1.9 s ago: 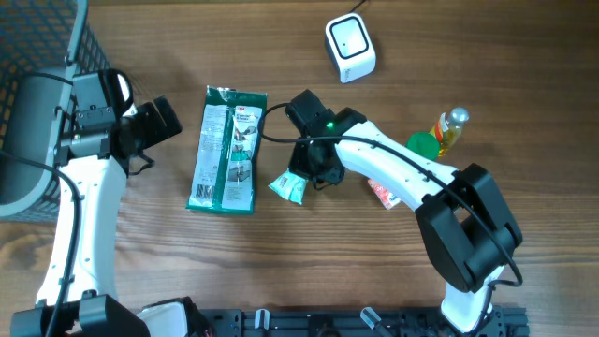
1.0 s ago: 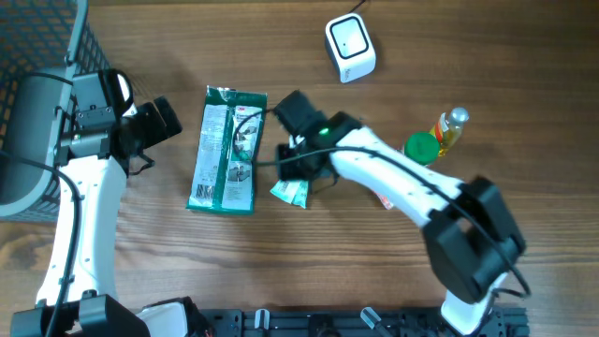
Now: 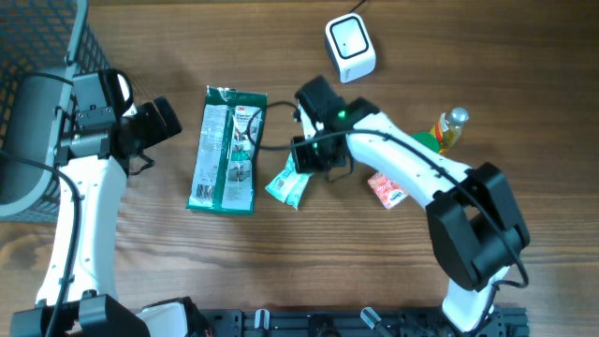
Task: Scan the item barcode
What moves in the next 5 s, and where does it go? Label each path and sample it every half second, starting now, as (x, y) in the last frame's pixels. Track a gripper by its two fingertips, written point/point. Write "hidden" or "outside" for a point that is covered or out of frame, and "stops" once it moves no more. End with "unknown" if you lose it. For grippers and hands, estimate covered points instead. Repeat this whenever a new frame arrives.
robot's right gripper: (301, 168)/(301, 168) (295, 169)/(295, 169) (292, 171)/(292, 171) (286, 162)/(287, 162) (277, 172)/(278, 172) (277, 186)/(277, 186) (281, 178)/(281, 178) (275, 169)/(275, 169) (287, 161)/(287, 161) (293, 133)/(293, 133) (311, 134)/(321, 133)

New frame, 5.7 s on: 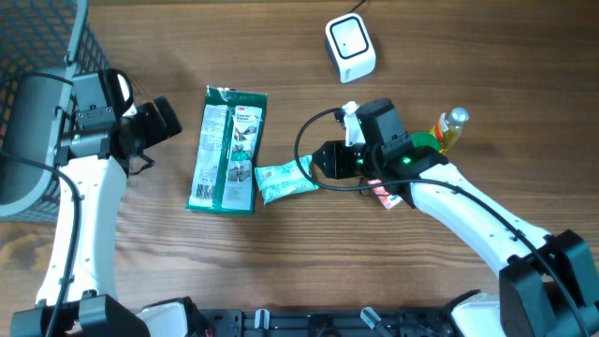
small light-teal packet: (286, 180) (286, 180) (289, 177) (302, 166) (337, 94) hidden hidden (358, 36) (350, 82) (355, 175) (354, 174)
robot's right gripper: (315, 158)/(330, 156) (303, 178)/(320, 174) (297, 181)/(307, 179) (317, 150)/(317, 150) (362, 102)/(363, 101) (379, 20)/(380, 19) (369, 18)/(370, 17) (352, 50)/(353, 49) (364, 88)/(365, 86) (346, 160)/(366, 136) (320, 162)/(334, 160)

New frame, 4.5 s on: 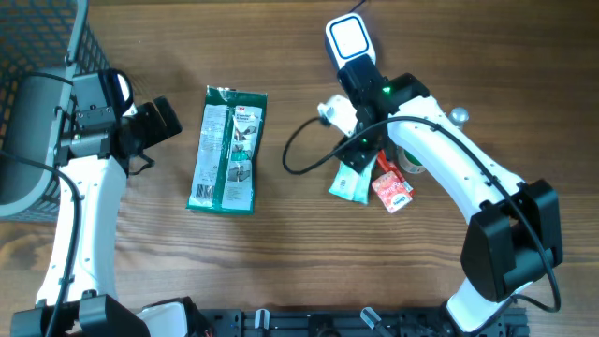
small light-teal packet: (355, 175) (354, 174) (376, 183) stops
small pink patterned box: (392, 192) (392, 192) (413, 202) stops
robot's left gripper: (129, 136)/(172, 116) (129, 136)/(172, 116) (129, 136)/(172, 116) (129, 136)/(172, 116) (141, 132)/(177, 113) (164, 125)/(170, 122) (189, 130)/(189, 130) (189, 127)/(189, 127) (188, 130)/(188, 130) (193, 141)/(193, 141) (208, 148)/(209, 148)
robot's right gripper: (346, 160)/(366, 136) (320, 162)/(334, 160) (349, 176)/(366, 173) (301, 149)/(328, 145) (295, 152)/(331, 147) (294, 150)/(330, 145) (294, 150)/(331, 145) (294, 150)/(331, 145) (294, 150)/(331, 145) (291, 145)/(328, 140) (291, 145)/(328, 140)

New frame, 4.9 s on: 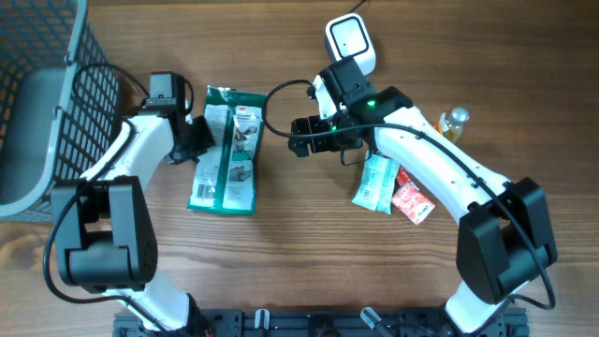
green 3M glove package: (227, 151) (235, 151) (239, 152) (260, 156) (268, 157) (271, 157) (272, 156) (274, 154) (275, 153) (275, 153) (299, 126)
robot's left gripper: (203, 148)/(203, 148) (210, 146)/(210, 146) (215, 156)/(215, 156) (239, 159)/(240, 159) (245, 160)/(245, 160) (249, 160)/(249, 160) (249, 160)/(249, 160) (251, 156)/(251, 156) (251, 156)/(251, 156) (229, 139)/(230, 139) (186, 139)/(224, 119)
robot's right gripper: (291, 145)/(328, 140) (291, 146)/(328, 140) (299, 162)/(335, 159) (301, 170)/(329, 171) (293, 170)/(316, 173) (277, 178)/(292, 180) (273, 173)/(285, 174) (273, 174)/(283, 175) (277, 177)/(277, 177) (278, 177)/(278, 177) (304, 150)/(305, 150)

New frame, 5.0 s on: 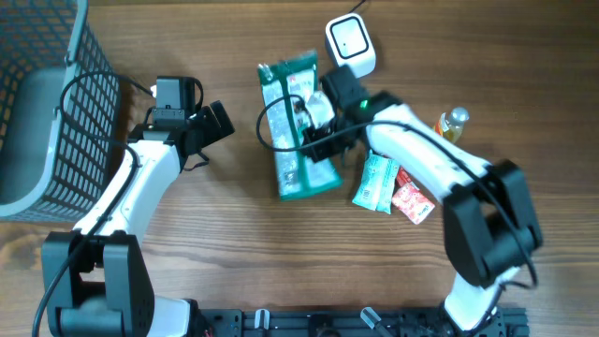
green 3M glove package: (299, 126) (312, 86) (325, 45) (333, 13) (321, 13) (347, 96) (346, 157) (331, 160) stops
robot's right gripper: (304, 150)/(305, 150) (336, 30)/(336, 29) outside (336, 23)/(336, 22) (332, 53)/(332, 52) (370, 111)/(373, 110) (355, 160)/(378, 161) (345, 156)/(390, 156) (331, 121)/(374, 122) (335, 109)/(381, 110) (445, 82)/(522, 64)

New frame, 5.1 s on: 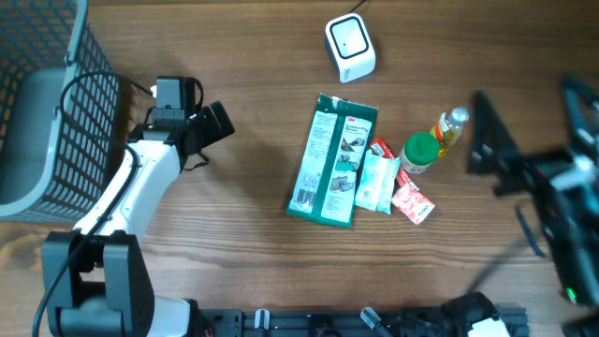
robot's left gripper: (186, 139)/(224, 120) (186, 139)/(224, 120) (186, 139)/(224, 120) (186, 139)/(224, 120) (186, 139)/(224, 120) (186, 139)/(224, 120) (186, 139)/(224, 120) (182, 137)/(221, 117) (106, 124)/(158, 108) (110, 224)/(160, 213) (134, 254)/(181, 241)
robot's right gripper: (483, 95)/(568, 77) (475, 183)/(559, 167) (414, 176)/(473, 158) (403, 185)/(454, 167) (403, 185)/(454, 167) (414, 178)/(465, 168) stops

